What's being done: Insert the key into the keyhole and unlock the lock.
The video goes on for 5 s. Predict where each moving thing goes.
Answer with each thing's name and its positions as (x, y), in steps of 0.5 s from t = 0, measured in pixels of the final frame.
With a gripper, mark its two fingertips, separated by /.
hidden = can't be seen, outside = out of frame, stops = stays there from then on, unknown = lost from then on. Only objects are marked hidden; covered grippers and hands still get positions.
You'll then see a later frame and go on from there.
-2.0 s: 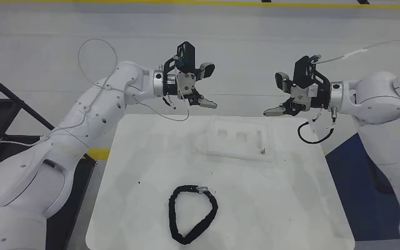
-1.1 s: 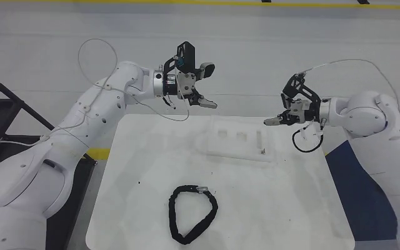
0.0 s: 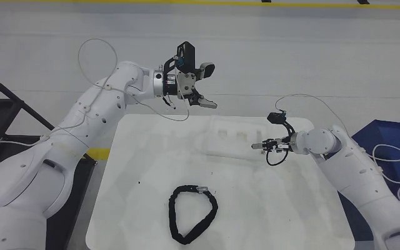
small silver key: (263, 151) (263, 151) hidden hidden (263, 151) (263, 150) (262, 141) (262, 129) (269, 121) (273, 120) (278, 119)
robot's left gripper: (213, 67)/(216, 108) (213, 67)/(216, 108) (213, 67)/(216, 108) (213, 67)/(216, 108) (213, 67)/(216, 108) (213, 67)/(216, 108) (213, 67)/(216, 108) (213, 67)/(216, 108) (213, 67)/(216, 108) (213, 67)/(216, 108) (215, 85)/(217, 123)
robot's right gripper: (251, 147)/(273, 145) (250, 147)/(272, 145) (245, 154)/(268, 152) (253, 153)/(266, 152) (258, 153)/(263, 153) (261, 150)/(262, 150) (259, 138)/(260, 138) (257, 127)/(258, 127) (272, 120)/(272, 120) (280, 118)/(280, 118) (280, 118)/(280, 118)

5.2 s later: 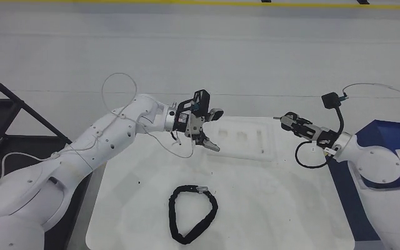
small silver key: (279, 118) (279, 118) (279, 118) (279, 118) (279, 118) (279, 118) (279, 118) (279, 118) (278, 119) (277, 120) (259, 130)
black sleeved chain lock: (193, 212) (193, 212) (193, 212) (193, 212) (193, 212) (193, 212) (193, 212) (193, 212) (197, 202) (201, 189) (212, 162)
robot's left gripper: (222, 113)/(218, 152) (211, 145)/(205, 182) (203, 158)/(198, 192) (202, 159)/(198, 192) (200, 169)/(193, 203) (202, 175)/(195, 211) (202, 175)/(194, 210) (203, 179)/(198, 203) (204, 188)/(204, 189) (213, 170)/(213, 171) (220, 147)/(221, 148)
robot's right gripper: (280, 118)/(280, 118) (280, 118)/(280, 118) (280, 118)/(280, 118) (280, 118)/(280, 118) (280, 118)/(280, 118) (280, 118)/(280, 118) (280, 118)/(280, 118) (280, 118)/(280, 118) (280, 118)/(280, 118) (280, 118)/(280, 118) (259, 129)/(259, 129)

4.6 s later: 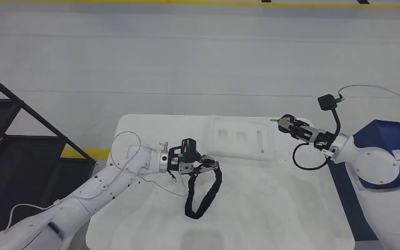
small silver key: (276, 121) (255, 132) (251, 138) (249, 140) (245, 146) (245, 144) stops
black sleeved chain lock: (202, 187) (214, 156) (221, 165) (221, 157) (226, 156) stops
robot's left gripper: (215, 164)/(215, 166) (223, 146)/(223, 147) (229, 142)/(230, 143) (230, 142)/(230, 144) (234, 144)/(234, 145) stops
robot's right gripper: (277, 120)/(277, 120) (256, 131)/(256, 131) (251, 136)/(251, 136) (250, 138)/(251, 138) (243, 145)/(244, 145) (243, 143)/(244, 143) (243, 141)/(244, 140) (242, 141)/(243, 141) stops

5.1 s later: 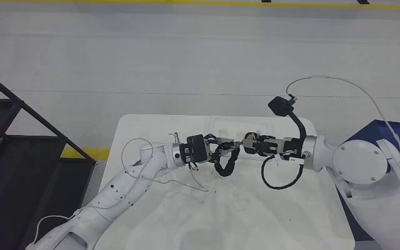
small silver key: (243, 142) (241, 144) (240, 144) (237, 165) (235, 186) (220, 188) (212, 185) stops
black sleeved chain lock: (226, 159) (227, 159) (227, 159) (227, 159) (227, 160) (224, 160) (214, 159) (201, 154) (182, 149) (175, 149) (174, 149)
robot's left gripper: (235, 143)/(235, 144) (236, 142)/(236, 144) (236, 142)/(236, 143) (237, 143)/(237, 145) (237, 144)/(237, 145) (231, 143)/(232, 144) (219, 142)/(219, 143) (199, 133)/(199, 134) (181, 130)/(182, 131) (171, 131)/(172, 132) (170, 131)/(171, 132)
robot's right gripper: (240, 142)/(241, 142) (238, 143)/(239, 143) (236, 145)/(237, 144) (236, 146)/(236, 146) (231, 147)/(239, 145) (243, 139)/(244, 139) (249, 150)/(249, 150) (240, 165)/(240, 165) (221, 178)/(221, 178) (209, 184)/(210, 183) (198, 190)/(206, 186)

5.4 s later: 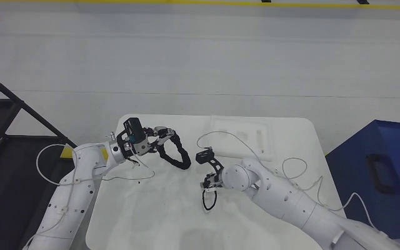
small silver key: (212, 185) (209, 184) (211, 174) (238, 154) (263, 145) (266, 146) stops
robot's right gripper: (198, 186)/(207, 182) (204, 184)/(205, 183) (205, 174)/(206, 174) (237, 149)/(237, 149) (265, 142)/(265, 142) (270, 140)/(270, 140) (269, 142)/(269, 142) (267, 144)/(268, 144) (267, 141)/(267, 141) (267, 140)/(267, 140) (269, 143)/(269, 143)

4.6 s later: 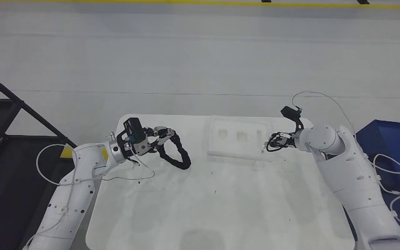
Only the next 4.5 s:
robot's right gripper: (268, 139)/(268, 139) (269, 144)/(269, 144) (268, 146)/(269, 146) (264, 143)/(272, 146) (259, 148)/(275, 147) (257, 152)/(270, 150) (257, 153)/(271, 145) (267, 164)/(277, 144) (266, 162)/(275, 142) (263, 156)/(268, 145)

